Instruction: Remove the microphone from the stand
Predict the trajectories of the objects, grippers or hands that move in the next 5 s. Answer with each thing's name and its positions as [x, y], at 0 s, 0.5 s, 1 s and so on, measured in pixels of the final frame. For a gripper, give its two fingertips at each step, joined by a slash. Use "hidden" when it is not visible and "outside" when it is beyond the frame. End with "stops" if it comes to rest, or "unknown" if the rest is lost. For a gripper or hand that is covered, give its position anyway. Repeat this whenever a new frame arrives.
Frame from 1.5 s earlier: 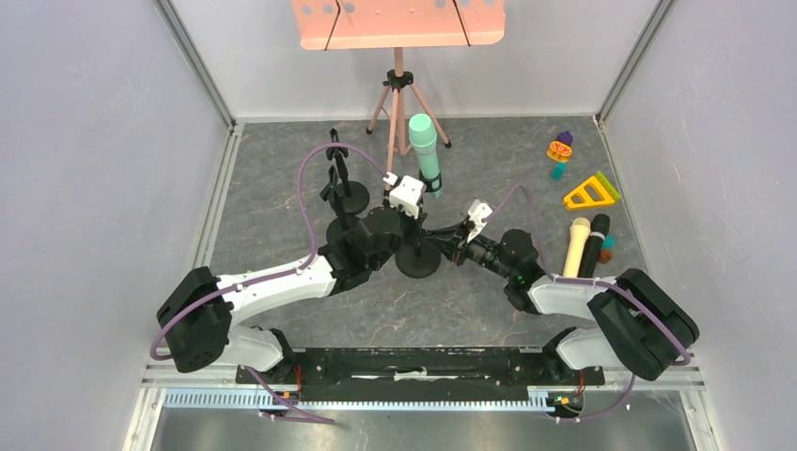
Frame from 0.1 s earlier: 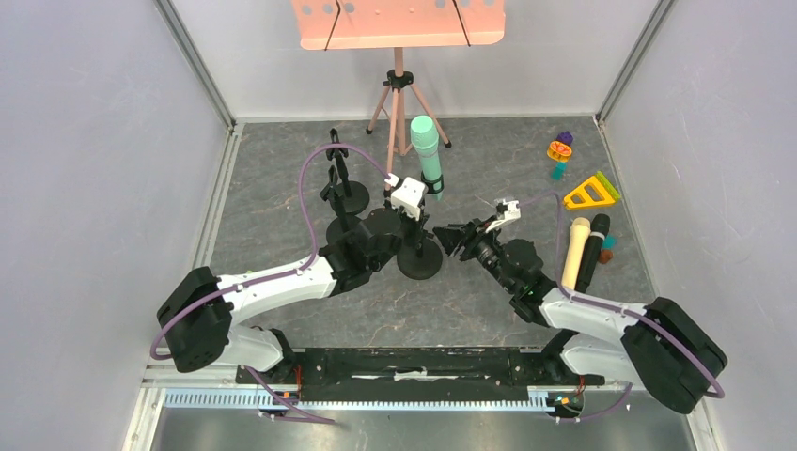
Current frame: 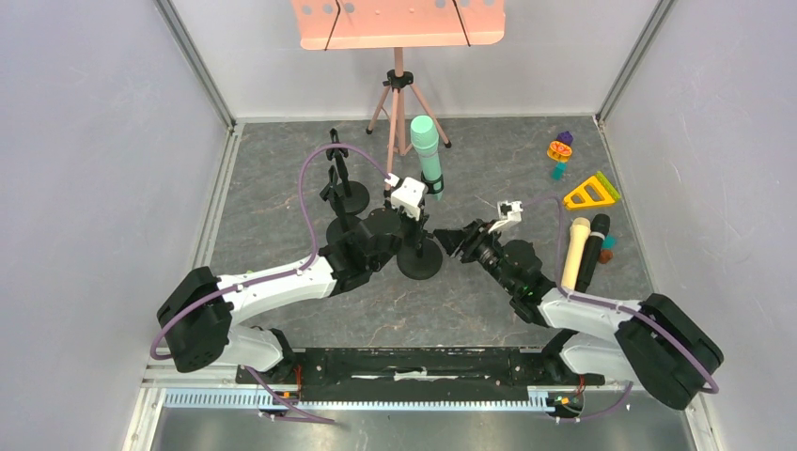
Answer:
robot's right gripper: [435, 230]/[447, 230] [428, 236]/[431, 242] [430, 230]/[431, 236] [427, 230]/[429, 235] [424, 229]/[425, 232] [425, 230]/[428, 233] [427, 233]/[428, 234] [430, 234]/[431, 235] [431, 246]/[433, 243] [434, 250]/[439, 242] [449, 244]/[463, 234]

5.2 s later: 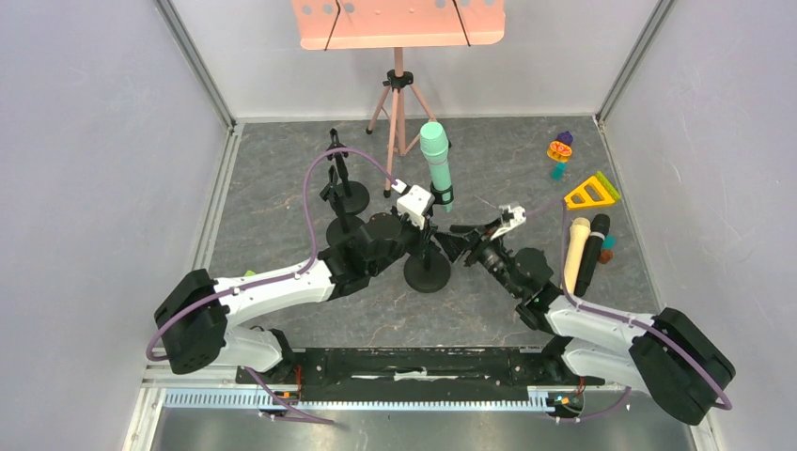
mint green microphone: [437, 161] [433, 162] [433, 162] [433, 162] [432, 162] [427, 161] stops
robot's right gripper: [436, 232]/[451, 226] [431, 241]/[447, 240] [444, 243]/[460, 251] [437, 243]/[440, 253] [429, 245]/[430, 251] [427, 249]/[427, 250] [424, 244]/[426, 243] [425, 239]/[427, 238] [427, 239]/[438, 230] [422, 242]/[427, 239] [431, 240]/[444, 231]

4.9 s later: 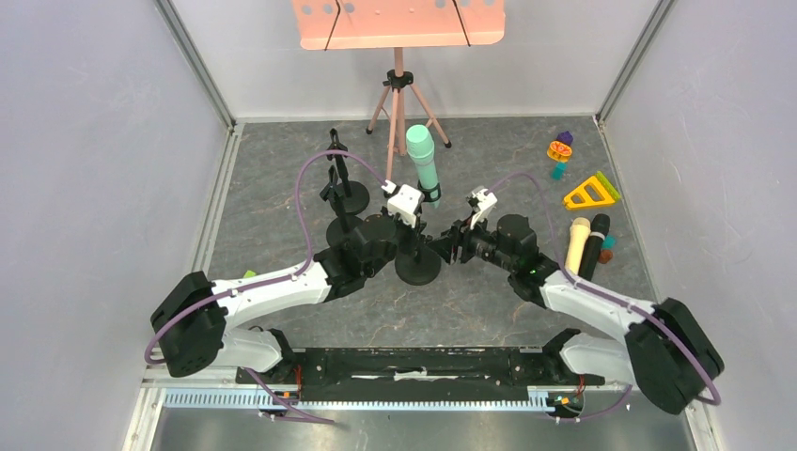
mint green microphone: [423, 161] [426, 184] [425, 190] [427, 190] [432, 188] [438, 187] [441, 185] [443, 184] [451, 176] [474, 158] [486, 159]
robot's left gripper: [422, 221]/[425, 222] [423, 220]/[432, 225] [423, 221]/[440, 234] [423, 225]/[433, 233] [424, 225]/[430, 229] [428, 225]/[433, 229] [429, 225]/[434, 229] [429, 225]/[434, 229] [429, 225]/[434, 229] [426, 225]/[435, 232] [413, 219]/[441, 241]
robot's right gripper: [429, 243]/[441, 234] [437, 212]/[457, 196] [428, 213]/[447, 194] [418, 209]/[436, 187] [418, 201]/[427, 190] [426, 200]/[436, 191] [427, 197]/[437, 188] [427, 198]/[437, 189] [427, 193]/[438, 183] [445, 162]/[458, 152] [476, 163]/[492, 159]

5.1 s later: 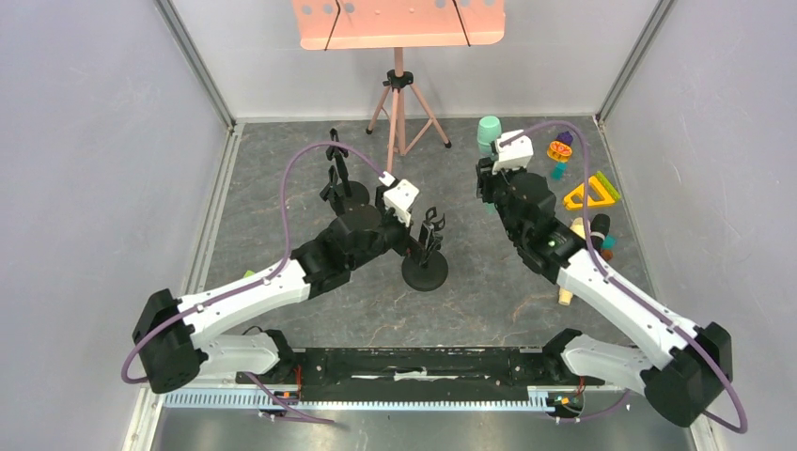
mint green microphone: [488, 161] [500, 205] [522, 230] [538, 237] [547, 242] [551, 244] [555, 244] stops
black round-base microphone stand: [426, 255] [426, 255] [426, 255] [426, 255] [426, 255] [426, 255] [426, 255] [426, 255] [425, 246] [418, 234] [416, 230]
robot's left gripper: [412, 212]/[441, 235] [410, 210]/[438, 234] [408, 212]/[436, 236] [405, 215]/[433, 238] [408, 223]/[435, 245] [412, 230]/[439, 252] [419, 245]/[441, 267] [419, 252]/[436, 266] [417, 244]/[431, 252] [407, 231]/[421, 236] [407, 226]/[434, 238]
robot's right gripper: [481, 164]/[496, 161] [494, 207]/[507, 205] [516, 230]/[529, 230] [533, 236]/[545, 238] [537, 236]/[557, 239] [529, 221]/[551, 223] [496, 234]/[515, 235] [470, 249]/[487, 247] [467, 249]/[483, 247] [465, 250]/[482, 248] [465, 244]/[484, 240]

